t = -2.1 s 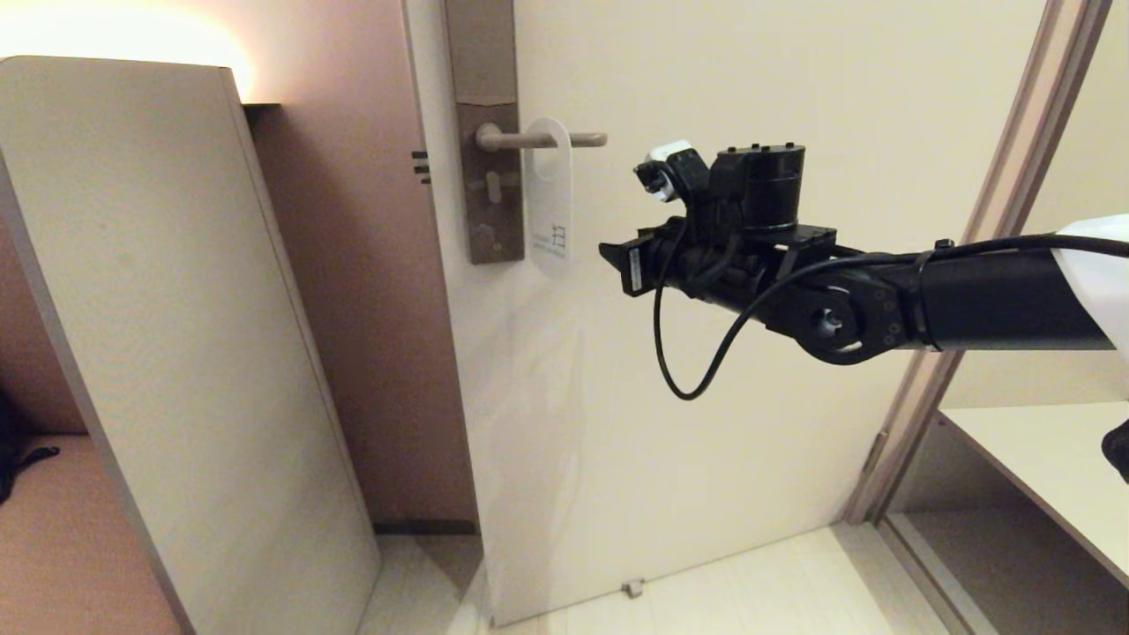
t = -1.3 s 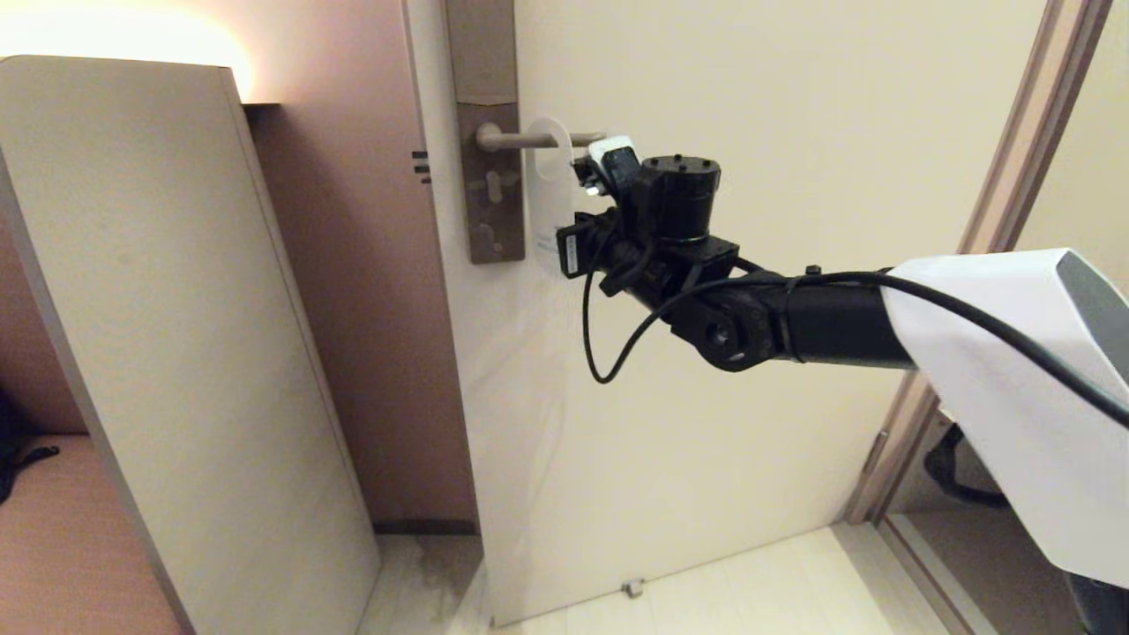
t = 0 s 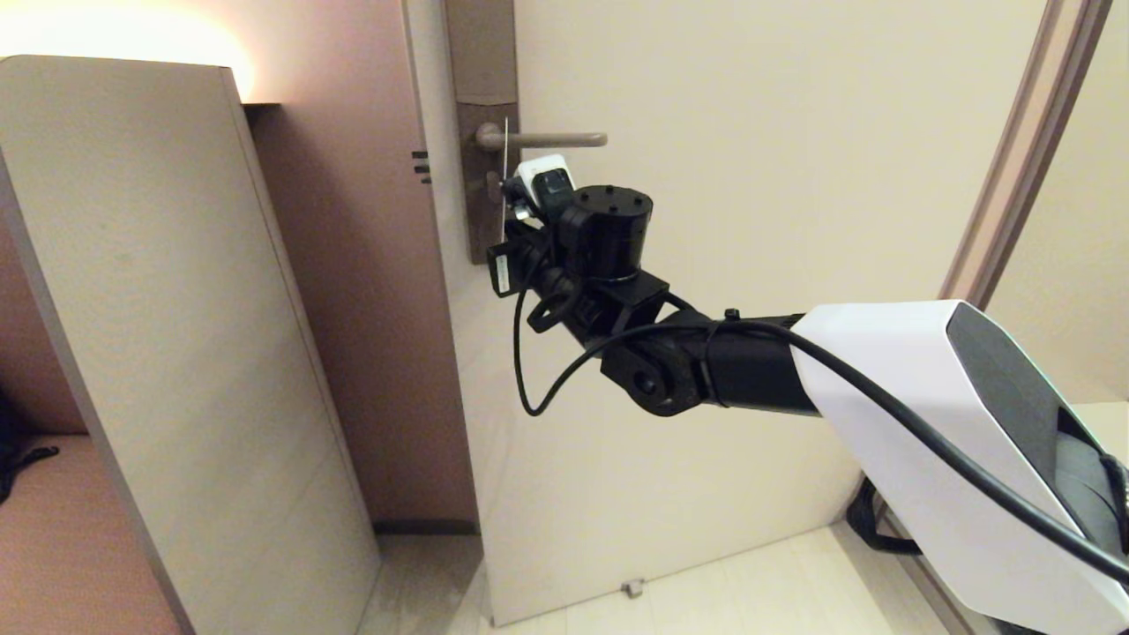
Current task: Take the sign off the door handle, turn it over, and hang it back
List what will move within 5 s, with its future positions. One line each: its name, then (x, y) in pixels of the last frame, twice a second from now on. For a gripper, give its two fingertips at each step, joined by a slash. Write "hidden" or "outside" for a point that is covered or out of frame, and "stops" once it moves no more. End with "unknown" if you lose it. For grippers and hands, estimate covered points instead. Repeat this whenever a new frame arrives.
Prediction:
robot's right gripper: (510, 217)/(512, 217) (493, 212)/(495, 212) (485, 211)/(486, 210) (474, 239)/(475, 239) (478, 238)/(480, 237) (467, 193)/(469, 193) (466, 215)/(468, 215) (488, 245)/(489, 244) (506, 242)/(508, 241) (557, 235)/(559, 234) (706, 183)/(708, 183)

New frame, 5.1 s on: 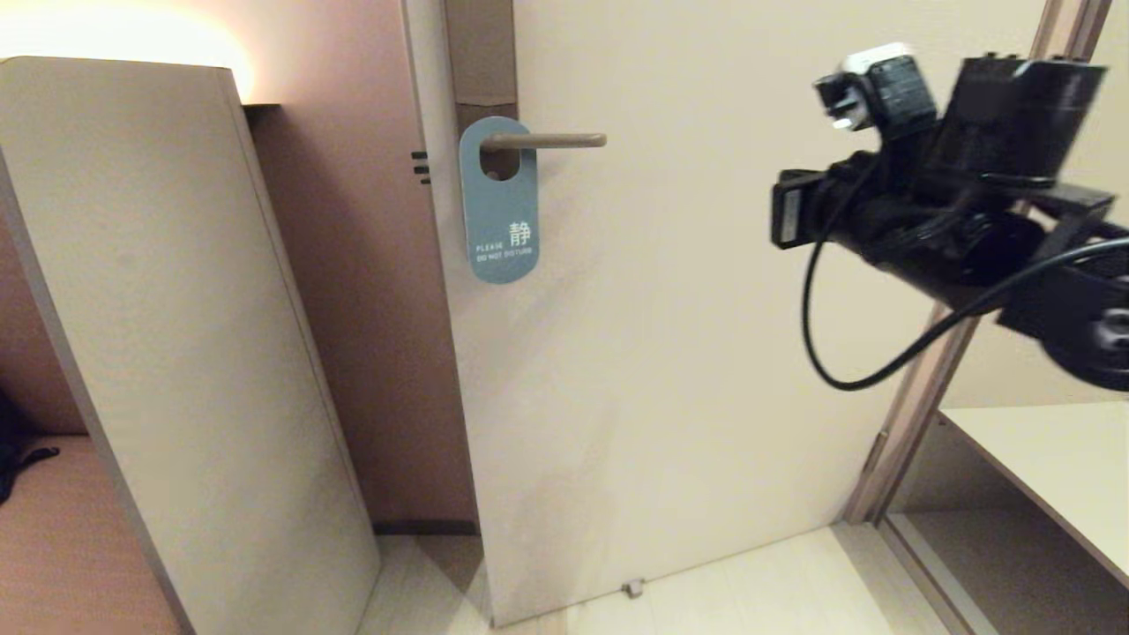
robot's right gripper: (785, 171)/(787, 170) (1119, 190)/(1122, 190) outside outside outside outside outside outside stops

